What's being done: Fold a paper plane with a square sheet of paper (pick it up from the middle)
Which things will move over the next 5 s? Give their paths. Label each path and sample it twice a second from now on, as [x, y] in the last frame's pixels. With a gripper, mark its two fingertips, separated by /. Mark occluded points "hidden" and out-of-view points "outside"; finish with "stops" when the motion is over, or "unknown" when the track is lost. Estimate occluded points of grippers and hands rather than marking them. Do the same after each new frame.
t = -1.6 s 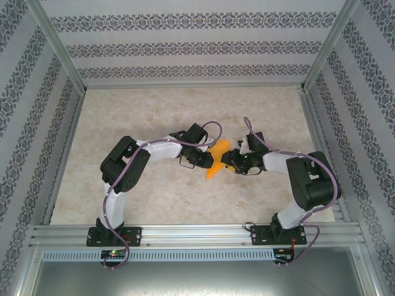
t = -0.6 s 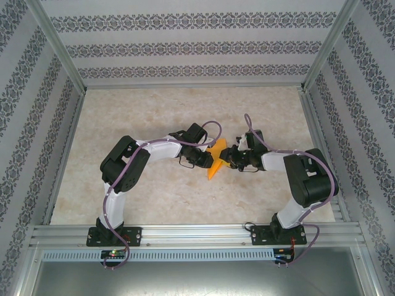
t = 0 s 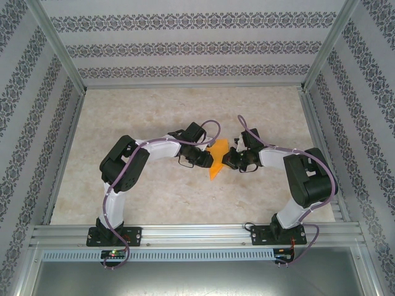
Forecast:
robot's right gripper: [222, 163]/[222, 163] [223, 163]/[223, 163] [222, 163]/[222, 163] [220, 162]/[220, 162] [219, 162]/[219, 162] [217, 161]/[217, 161] [215, 160]/[215, 160] stops

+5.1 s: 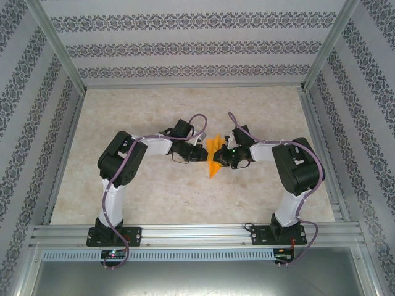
robot's left gripper: [206, 160]/[208, 160] [208, 159]/[209, 159] [208, 160]/[209, 160] [208, 160]/[209, 160] [208, 160]/[209, 160] [208, 160]/[209, 160] [204, 156]/[208, 156] [201, 155]/[207, 154] [205, 153]/[210, 152] [208, 151]/[211, 150] [209, 153]/[209, 153]

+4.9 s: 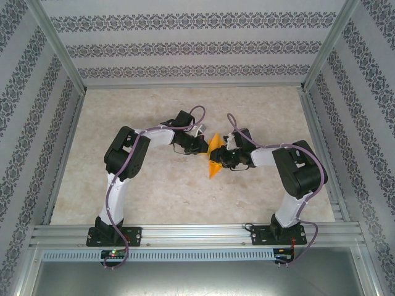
orange folded paper: [214, 154] [215, 154] [216, 154] [219, 154] [220, 154] stops
robot's right gripper: [209, 159]/[212, 161] [211, 154]/[215, 157] [218, 149]/[223, 152] [219, 141]/[224, 143] [219, 143]/[224, 144] [222, 143]/[224, 143] [223, 143]/[225, 143] [223, 143]/[225, 143] [221, 142]/[225, 143] [223, 142]/[228, 143] [219, 148]/[220, 148]

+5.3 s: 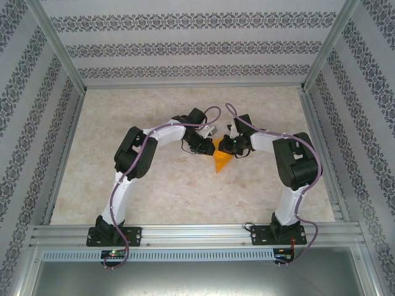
orange folded paper: [223, 152] [223, 153] [224, 153] [224, 153] [225, 154] [225, 154] [226, 154] [228, 154] [229, 153] stops
robot's left gripper: [212, 155]/[213, 155] [210, 152]/[215, 153] [215, 159]/[220, 160] [217, 162]/[222, 162] [218, 165]/[221, 166] [217, 168]/[220, 168] [219, 168]/[221, 169] [220, 167]/[221, 168] [221, 166]/[223, 167] stops
robot's right gripper: [220, 149]/[221, 150] [220, 149]/[221, 150] [221, 149]/[221, 149] [221, 150]/[221, 150] [221, 150]/[222, 150] [222, 150]/[222, 150] [222, 149]/[222, 149] [224, 148]/[226, 149] [225, 154]/[227, 155] [226, 157]/[227, 158] [228, 158]/[229, 159]

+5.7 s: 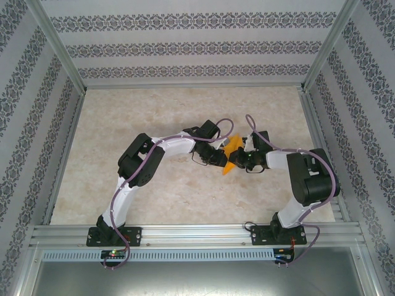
robot's left gripper: [223, 166]/[226, 166] [223, 166]/[227, 166] [225, 165]/[227, 165] [226, 167]/[226, 167] [226, 167]/[227, 167] [227, 168]/[227, 168] [227, 168]/[227, 168] [226, 168]/[228, 169] [226, 171]/[231, 173] [229, 162]/[232, 163] [229, 166]/[230, 167]

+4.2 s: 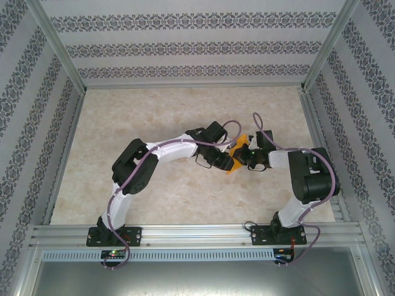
robot's left gripper: [227, 167]/[231, 169] [229, 164]/[231, 164] [228, 168]/[229, 168] [229, 168]/[230, 168] [229, 171]/[229, 171] [228, 175]/[229, 176] stops
robot's right gripper: [233, 157]/[233, 157] [233, 157]/[233, 157] [233, 156]/[233, 156] [233, 156]/[233, 156] [233, 157]/[233, 157] [234, 155]/[235, 156] [230, 162]/[230, 163] [232, 160]/[233, 161] [233, 157]/[233, 157] [237, 146]/[237, 146] [241, 137]/[242, 137]

